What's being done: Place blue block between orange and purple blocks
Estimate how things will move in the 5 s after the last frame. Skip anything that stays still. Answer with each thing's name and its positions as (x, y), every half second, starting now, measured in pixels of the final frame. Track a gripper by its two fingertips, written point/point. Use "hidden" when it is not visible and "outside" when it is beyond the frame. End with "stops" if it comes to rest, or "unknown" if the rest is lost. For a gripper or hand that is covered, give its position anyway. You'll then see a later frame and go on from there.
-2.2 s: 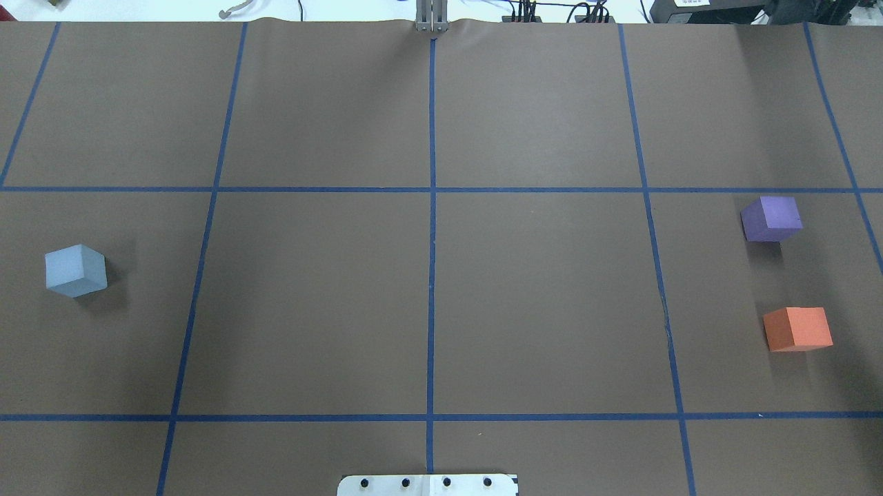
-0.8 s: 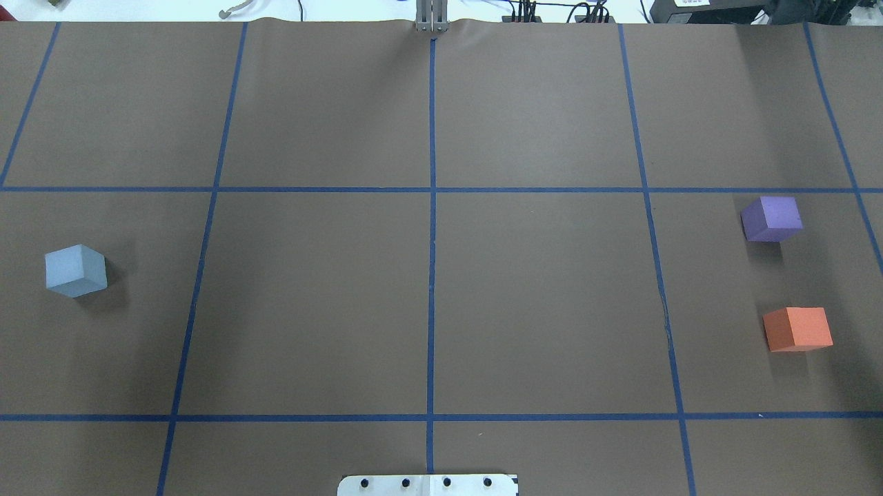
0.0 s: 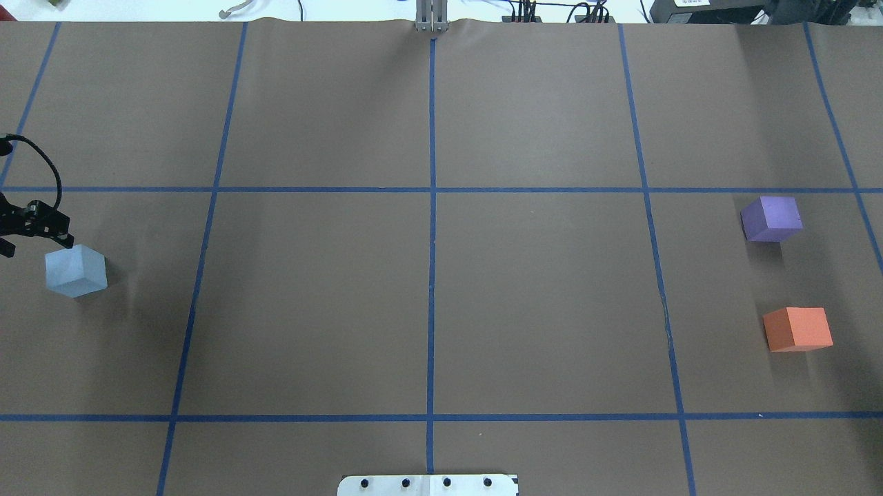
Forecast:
light blue block: (76, 270) (76, 270) (77, 270) (96, 265) (268, 236) (418, 250) (481, 255) (494, 264) stops
robot's left gripper: (16, 252)/(71, 245) (42, 262)/(94, 251) (55, 274)/(106, 265) (89, 269)/(121, 264) (259, 238)/(291, 234) (402, 250)/(432, 250) (468, 255)/(498, 255) (477, 267)/(506, 267) (463, 236)/(515, 236) (351, 182)/(409, 187) (194, 167)/(252, 175)
robot's right gripper: outside outside outside outside outside outside outside outside (830, 196)/(878, 191) (637, 192)/(688, 191) (510, 228)/(558, 224)

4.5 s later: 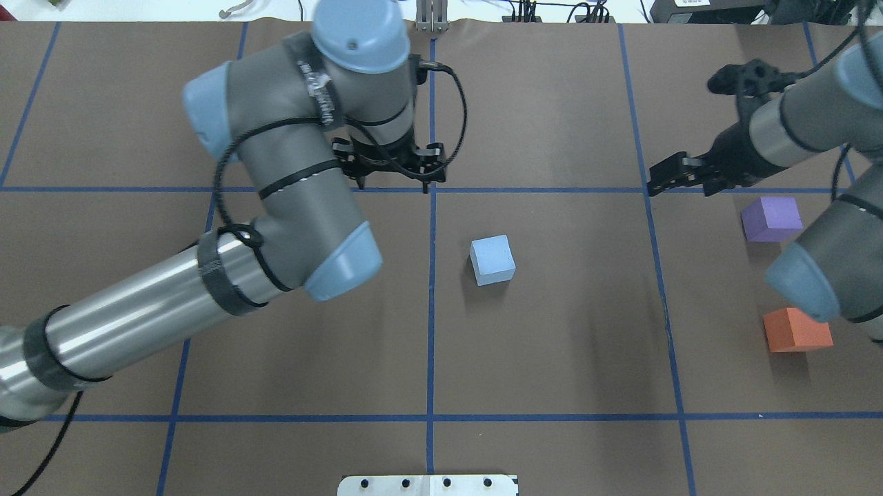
light blue block: (491, 259) (491, 259) (491, 259) (492, 259) (494, 258) (519, 254) (671, 241) (750, 262) (794, 274) stops
robot's left gripper: (365, 185)/(423, 189) (197, 167)/(256, 175) (178, 170)/(237, 178) (179, 171)/(238, 178) (178, 171)/(238, 178) (178, 170)/(237, 177) (178, 170)/(237, 177) (178, 169)/(238, 176) (174, 169)/(234, 175) (107, 155)/(168, 167) (1, 149)/(61, 169)
robot's right gripper: (650, 189)/(702, 188) (514, 227)/(562, 224) (482, 237)/(530, 231) (473, 251)/(520, 244) (469, 258)/(512, 250) (489, 248)/(519, 243) (650, 229)/(683, 231) (760, 253)/(794, 258) (778, 266)/(810, 270) stops

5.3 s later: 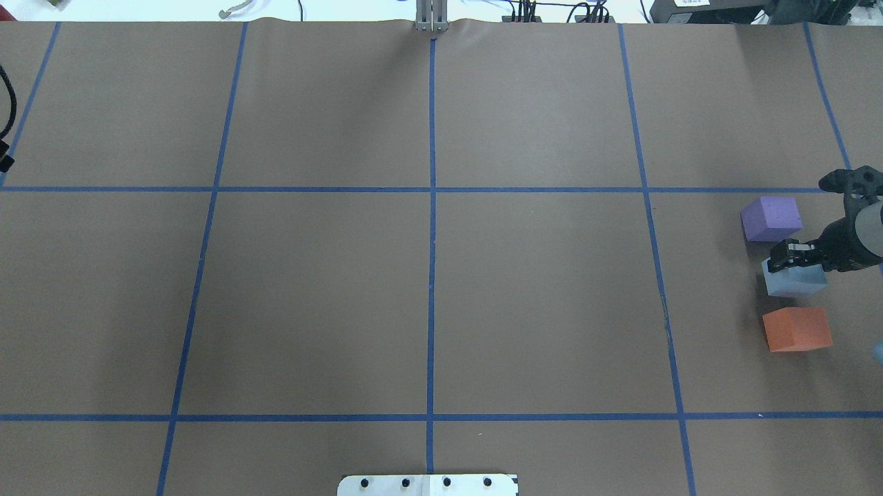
robot's left gripper: outside/(10, 167) outside outside outside outside outside outside stops
robot's right gripper: (773, 266)/(805, 268) (767, 262)/(799, 265) (761, 261)/(805, 263) (773, 259)/(823, 260) (851, 232)/outside outside outside outside outside stops

